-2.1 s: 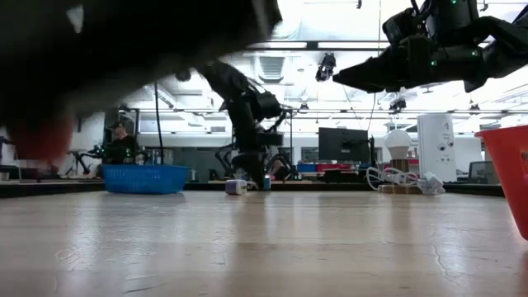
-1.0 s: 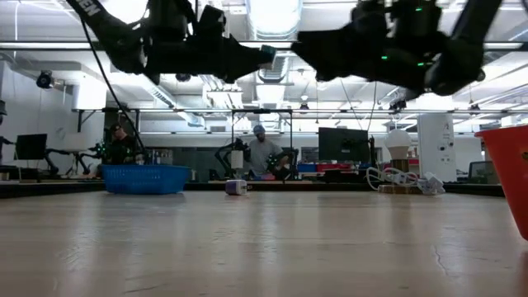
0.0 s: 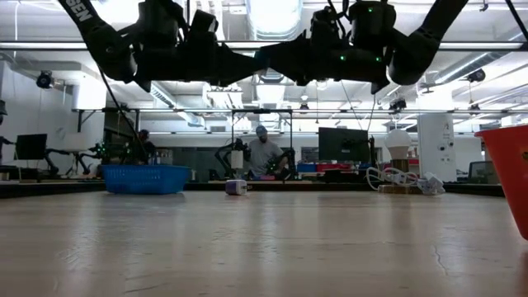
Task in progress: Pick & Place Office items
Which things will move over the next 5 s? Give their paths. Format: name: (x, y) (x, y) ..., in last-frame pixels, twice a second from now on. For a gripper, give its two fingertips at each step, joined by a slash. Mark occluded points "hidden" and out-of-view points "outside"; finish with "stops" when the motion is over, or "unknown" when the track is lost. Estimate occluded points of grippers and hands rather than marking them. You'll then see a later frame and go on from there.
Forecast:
teal charger plug: (261, 61) (261, 61) (260, 63) (258, 64) (257, 64) (254, 67) (256, 81) (328, 79) (382, 76) hidden hidden
robot's left gripper: (266, 67)/(266, 64) (266, 67)/(266, 64) (266, 67)/(266, 65) (266, 67)/(266, 65) (266, 68)/(266, 65) (253, 83)/(248, 72) (231, 115)/(221, 106) (223, 127)/(213, 119) stops
robot's right gripper: (259, 51)/(260, 60) (259, 52)/(260, 61) (257, 56)/(257, 60) (253, 55)/(253, 59) (253, 56)/(253, 59) (253, 57)/(252, 60) (253, 71)/(251, 76) (295, 68)/(291, 75) (425, 57)/(414, 71) outside outside

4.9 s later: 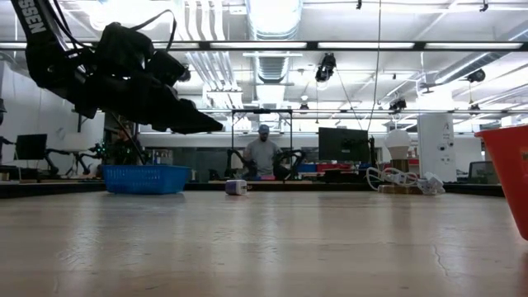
robot's left gripper: (223, 128)/(213, 123) (224, 126)/(214, 121) (224, 126)/(214, 121) (224, 126)/(214, 121) (225, 135)/(220, 132) (227, 143)/(222, 149) (226, 172)/(215, 180) (236, 178)/(224, 184) (237, 182)/(225, 187) (239, 183)/(229, 188) (239, 189)/(228, 195)
robot's right gripper: outside outside outside outside outside (421, 17)/(410, 19) (389, 33)/(380, 37) (380, 38)/(366, 49) stops

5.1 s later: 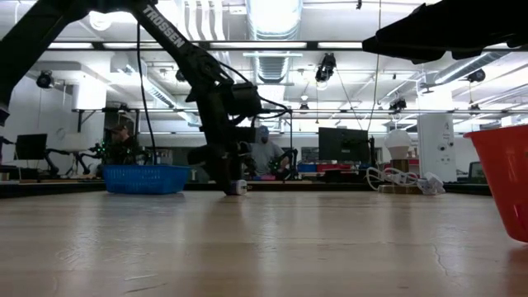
purple charger plug: (236, 187) (237, 187) (254, 175) (262, 120) (272, 76) (275, 66) stops
robot's left gripper: (239, 189)/(229, 195) (235, 190)/(230, 193) (247, 187)/(243, 188) (268, 128)/(266, 127) (277, 84)/(275, 81) (281, 74)/(280, 71) stops
robot's right gripper: (376, 39)/(364, 48) (377, 39)/(364, 48) (377, 42)/(364, 50) (372, 53)/(362, 62) (320, 30)/(316, 40) (279, 51)/(282, 58) (284, 62)/(288, 69) (275, 56)/(281, 64) (267, 56)/(271, 63) (268, 60)/(271, 65) (268, 63)/(270, 66)

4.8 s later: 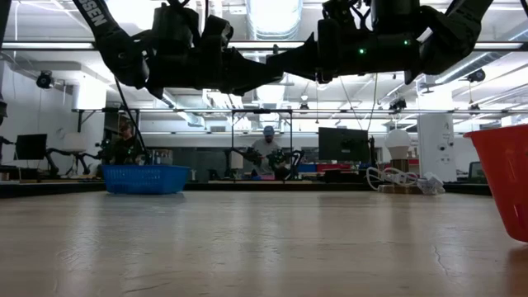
purple charger plug: (275, 65) (273, 65) (295, 73) (317, 81) (338, 89) hidden hidden hidden hidden hidden hidden
robot's left gripper: (282, 73)/(281, 70) (282, 72)/(280, 69) (275, 87)/(272, 82) (261, 124)/(249, 114) (247, 142)/(234, 135) (246, 141)/(234, 135) (245, 142)/(233, 136) (245, 142)/(233, 136) (245, 138)/(234, 131) stops
robot's right gripper: (268, 63)/(271, 66) (265, 62)/(267, 65) (265, 64)/(266, 67) (266, 69)/(268, 73) (325, 82)/(320, 89) (508, 39)/(482, 60) outside outside outside outside outside

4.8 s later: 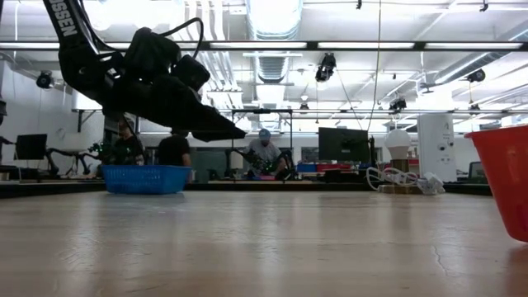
dark blue stapler: hidden hidden hidden hidden hidden hidden hidden hidden (7, 233) (107, 135) (155, 85)
robot's left gripper: (245, 136)/(234, 128) (239, 145)/(222, 135) (213, 119)/(182, 97) (77, 87)/outside (17, 188)/outside (3, 198)/outside (9, 241)/outside outside outside (149, 130)/(121, 131) (166, 86)/(161, 83)
robot's right gripper: outside outside outside/(454, 16) (498, 10)/(457, 28) (501, 8)/(460, 25) (495, 16)/(457, 32) stops

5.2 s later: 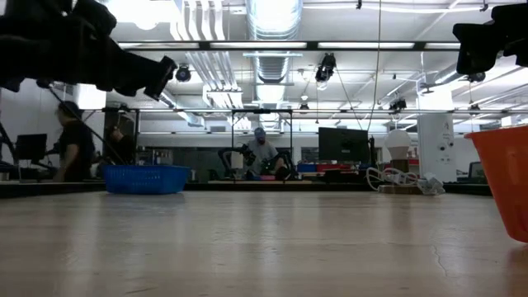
dark blue stapler: (160, 78) (170, 106) (167, 137) (168, 148) (168, 159) (168, 161) (165, 163) hidden hidden hidden hidden
robot's left gripper: (171, 74)/(167, 70) (179, 104)/(178, 101) (175, 136)/(176, 135) (174, 161)/(176, 162) (174, 161)/(176, 163) (174, 162)/(175, 163) (171, 163)/(173, 165) (159, 169)/(162, 171) (154, 179)/(156, 180) (153, 175)/(156, 175) (155, 172)/(163, 173)

